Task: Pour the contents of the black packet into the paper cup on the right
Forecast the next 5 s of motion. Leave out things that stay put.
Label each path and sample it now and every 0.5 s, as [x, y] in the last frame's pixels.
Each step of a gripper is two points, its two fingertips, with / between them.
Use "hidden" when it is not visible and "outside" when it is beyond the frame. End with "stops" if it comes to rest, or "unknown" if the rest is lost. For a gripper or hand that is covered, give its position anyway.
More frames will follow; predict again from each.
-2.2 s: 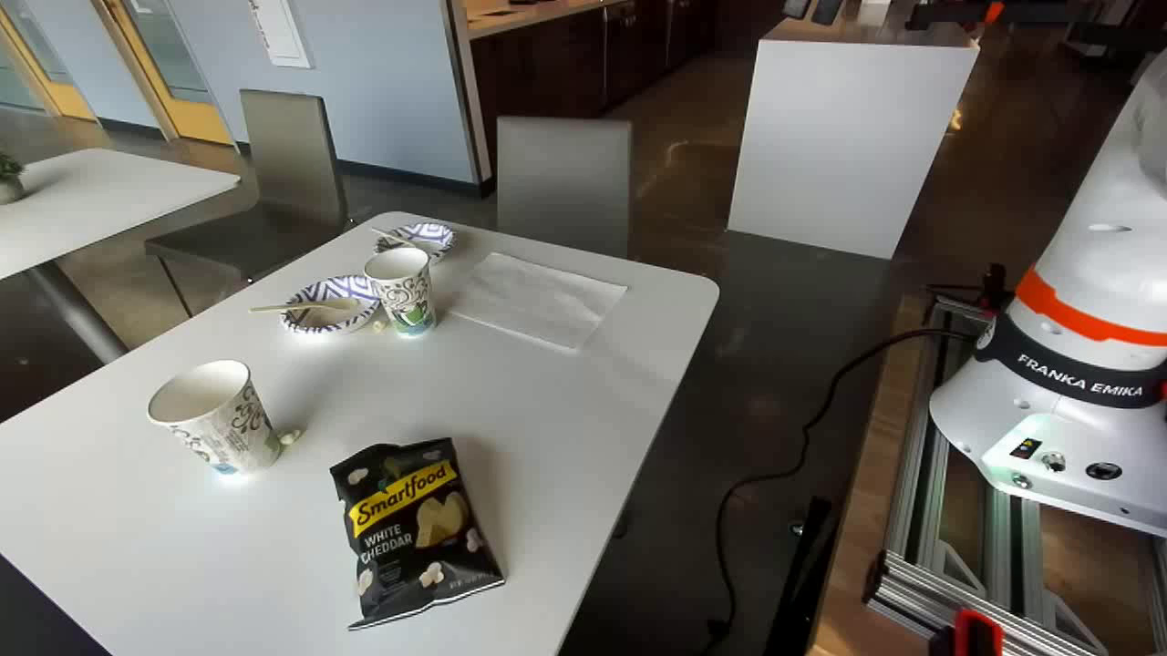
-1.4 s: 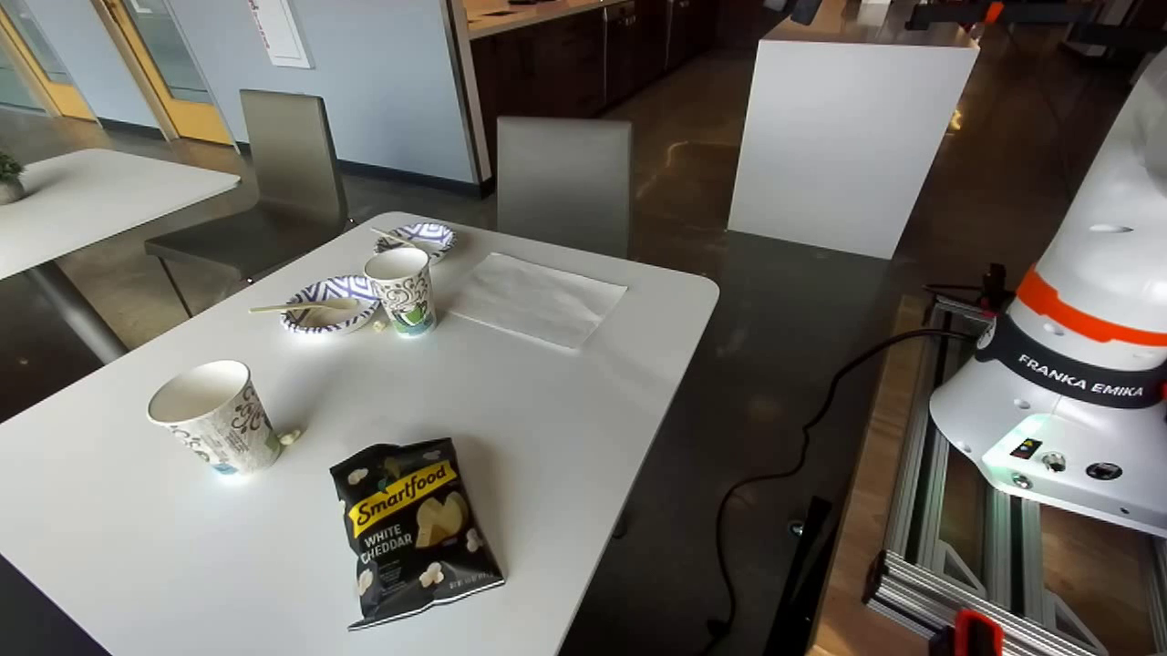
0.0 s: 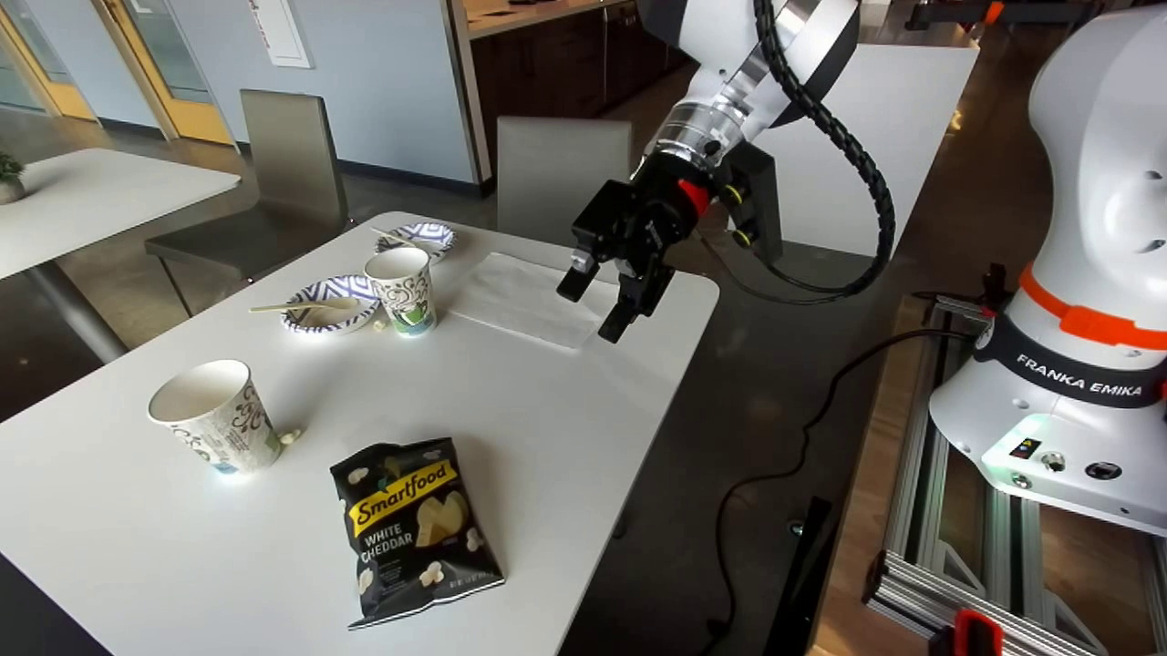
black Smartfood popcorn packet: [414, 530] [414, 530] [414, 530] [414, 530] [414, 530] [404, 532] [392, 527] [411, 470] [442, 395] [491, 331] [537, 276]
gripper: [607, 340]/[571, 301] [601, 339]/[564, 301] [546, 364]/[491, 329] [506, 439]/[443, 411] [482, 459]/[419, 435] [440, 468]/[407, 455] [416, 466]/[413, 465] [401, 429]/[397, 427] [456, 355]/[452, 355] [511, 277]/[509, 276] [541, 215]/[539, 215]

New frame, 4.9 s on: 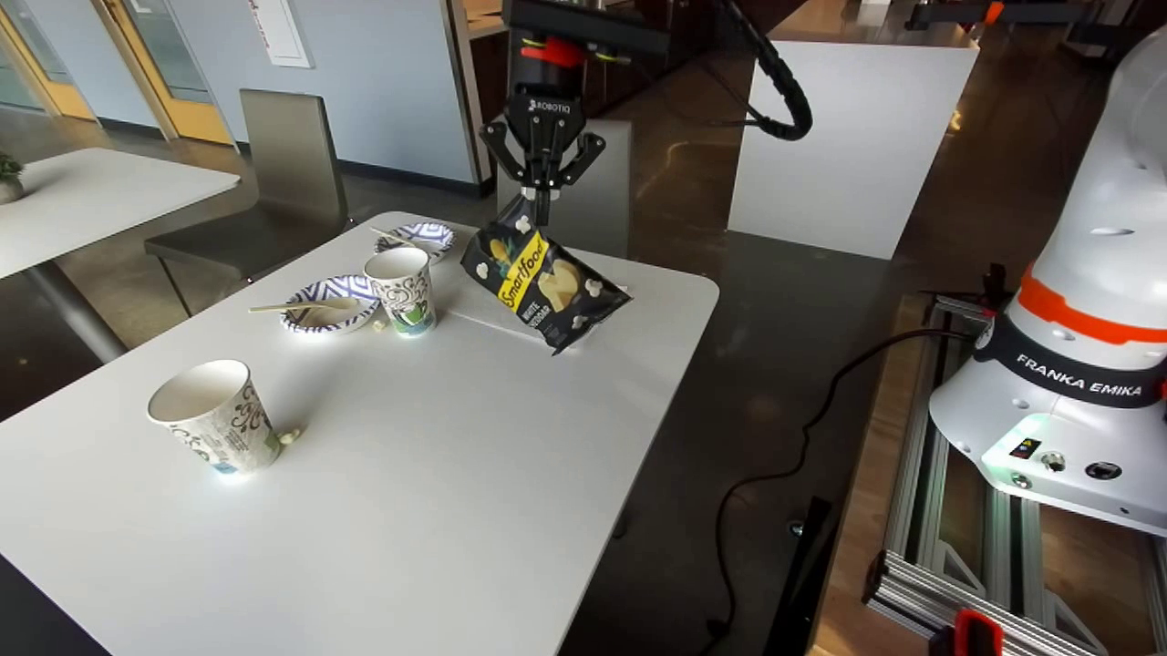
black Smartfood popcorn packet: [540, 279] [517, 260] [494, 241] [486, 233] [444, 221] [393, 209] [342, 197] [329, 192] [322, 188] [322, 183] [322, 178]
gripper: [542, 224]/[540, 224] [507, 175]/[506, 175] [487, 171]/[485, 171] [475, 164]/[474, 164] [456, 158]/[455, 158] [402, 147]/[401, 147] [376, 162]/[376, 162] [373, 160]/[373, 161] [368, 155]/[367, 155] [368, 156]/[367, 156] [372, 143]/[372, 144]

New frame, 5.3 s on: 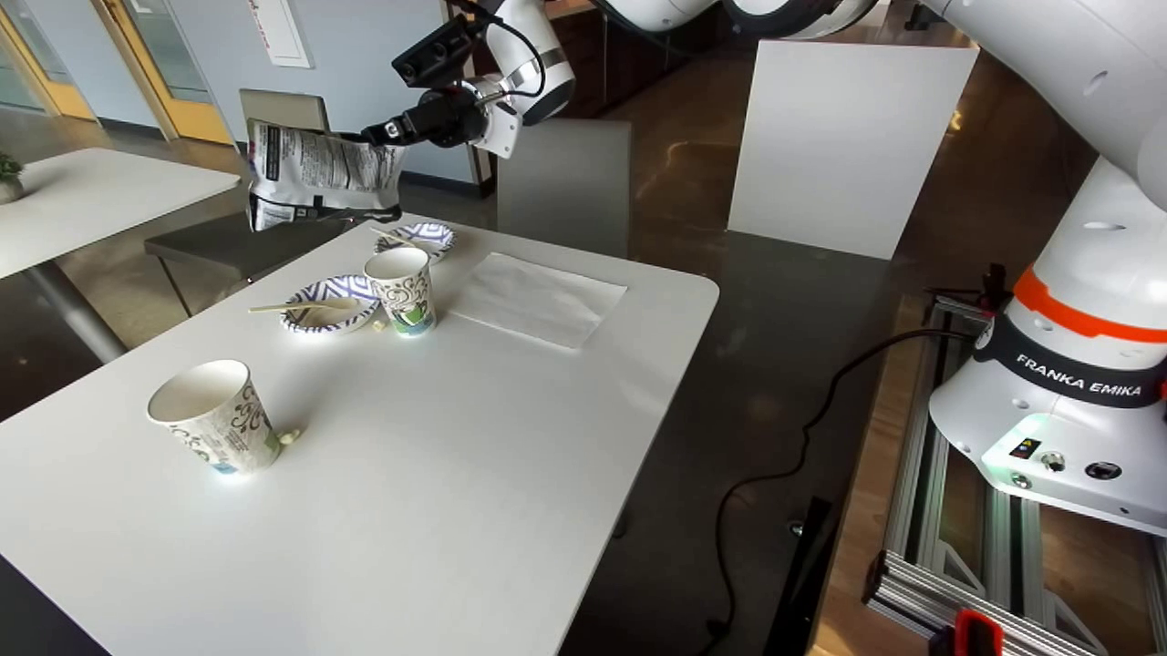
black Smartfood popcorn packet: [323, 175] [335, 154] [347, 134] [369, 141] [376, 137] [391, 125] [364, 119] [313, 115] [316, 113] [320, 98] [336, 98]
gripper: [372, 144]/[371, 144] [372, 144]/[371, 144] [396, 116]/[396, 116] [421, 119]/[420, 119] [427, 116]/[426, 117] [446, 110]/[445, 110] [419, 105]/[418, 105] [371, 106]/[370, 106] [378, 106]/[377, 106] [384, 96]/[383, 96] [403, 84]/[402, 84]

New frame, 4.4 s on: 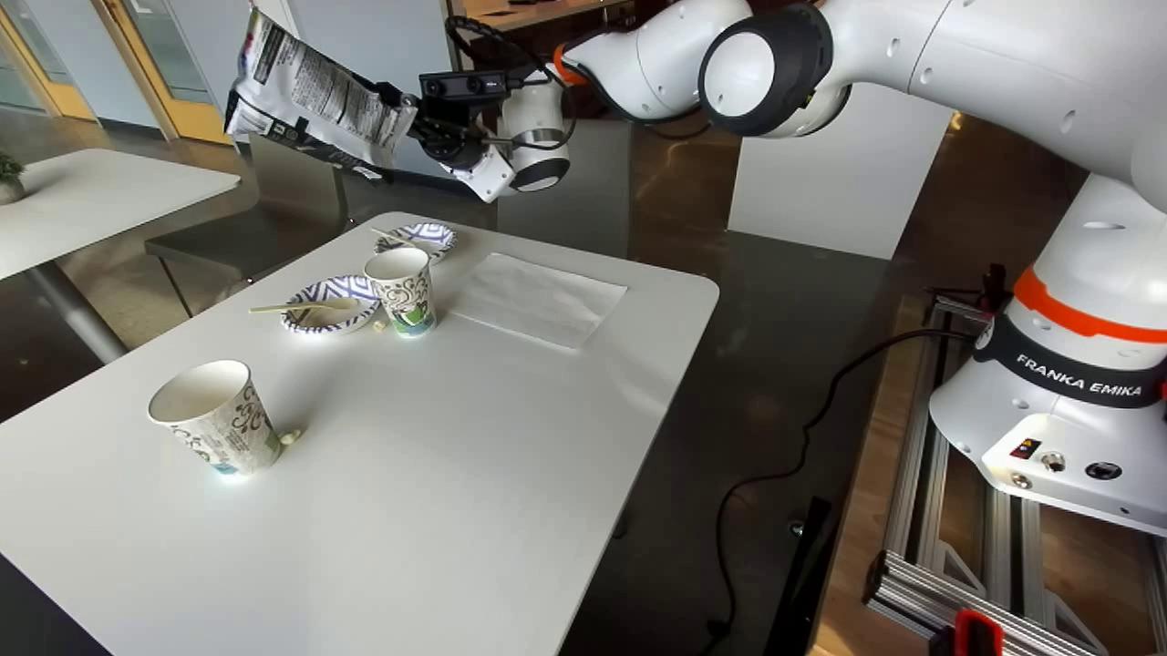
black Smartfood popcorn packet: [315, 98] [336, 96] [337, 108] [324, 123] [307, 136] [295, 135] [306, 121] [306, 110] [306, 99] [304, 87] [308, 79]
white popcorn pieces: hidden hidden [412, 200] [474, 258] [520, 301] [522, 301] [522, 301] [522, 301] [522, 301] [517, 303] [510, 303]
gripper: [382, 96]/[381, 96] [399, 85]/[398, 85] [395, 103]/[394, 103] [386, 115]/[385, 115] [358, 124]/[357, 124] [360, 118]/[359, 119] [367, 118]/[367, 118] [380, 104]/[379, 104] [376, 94]/[375, 95] [373, 91]/[372, 91] [379, 73]/[378, 73]

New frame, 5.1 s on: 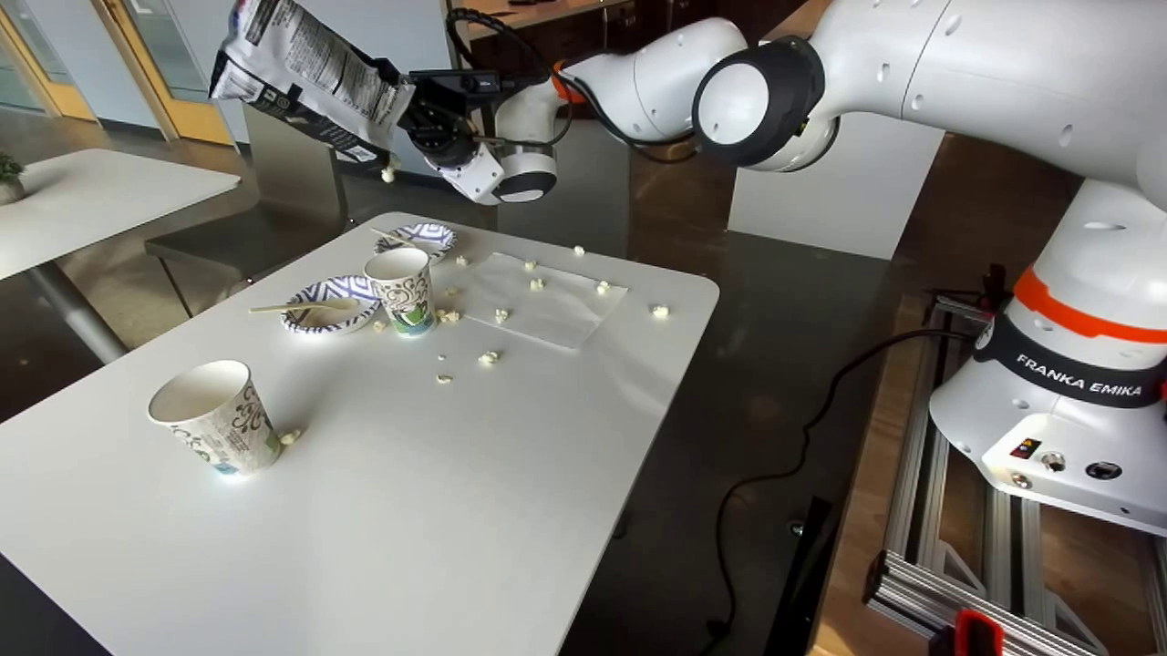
black Smartfood popcorn packet: [310, 78] [296, 90] [279, 142] [247, 154] [201, 228] [195, 236] [193, 288] [209, 356] [247, 417] [308, 446] [317, 487]
white popcorn pieces: [509, 302] [504, 320] stops
gripper: [379, 71]/[378, 71] [368, 87]/[367, 87] [342, 126]/[341, 126] [299, 113]/[298, 113] [248, 162]/[247, 163] [236, 171]/[236, 172] [231, 196]/[230, 197] [236, 270]/[236, 271] [265, 330]/[266, 331] [311, 363]/[312, 364] [319, 405]/[319, 405]

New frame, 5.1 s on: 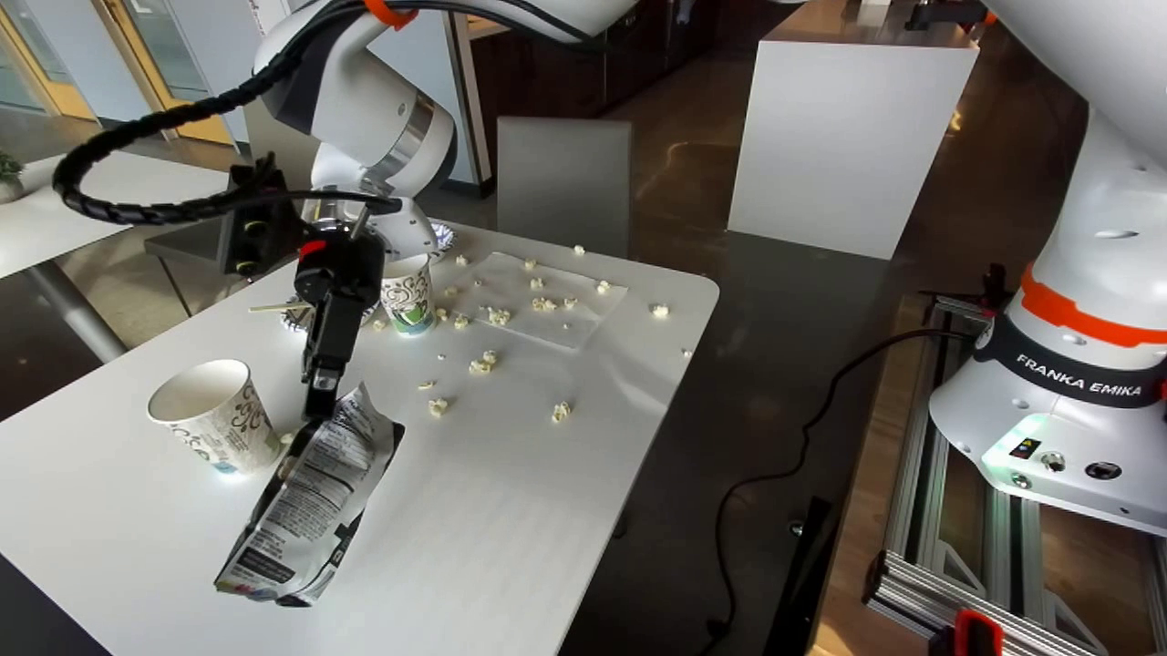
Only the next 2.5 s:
black Smartfood popcorn packet: [315, 499] [351, 511] [428, 546] [419, 542] stops
gripper: [324, 419]/[324, 419] [356, 427]/[355, 428] [390, 363]/[362, 382] [407, 224]/[388, 269] [481, 131]/[470, 170] [541, 79]/[527, 93]

